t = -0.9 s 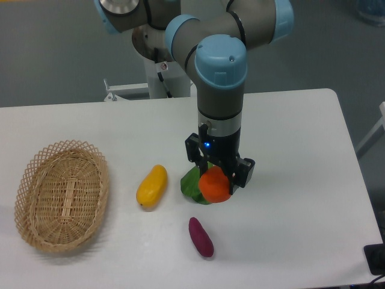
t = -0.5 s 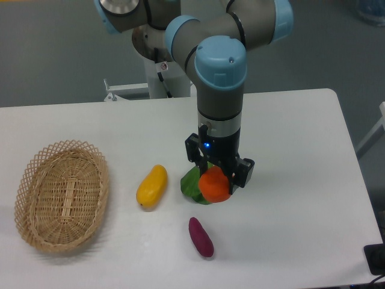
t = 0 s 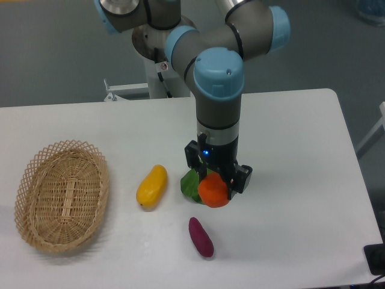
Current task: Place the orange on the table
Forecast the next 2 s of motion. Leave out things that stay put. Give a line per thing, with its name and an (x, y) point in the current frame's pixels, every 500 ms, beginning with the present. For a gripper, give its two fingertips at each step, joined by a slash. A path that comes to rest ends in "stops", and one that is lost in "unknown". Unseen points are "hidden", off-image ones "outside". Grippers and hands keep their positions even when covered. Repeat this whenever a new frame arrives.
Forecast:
orange: (214, 191) (221, 208) (224, 212) (223, 210) (223, 208)
gripper: (226, 195)/(207, 185) (232, 213)/(215, 203) (234, 215)/(219, 205) (237, 214)/(214, 199) (242, 217)/(214, 200)

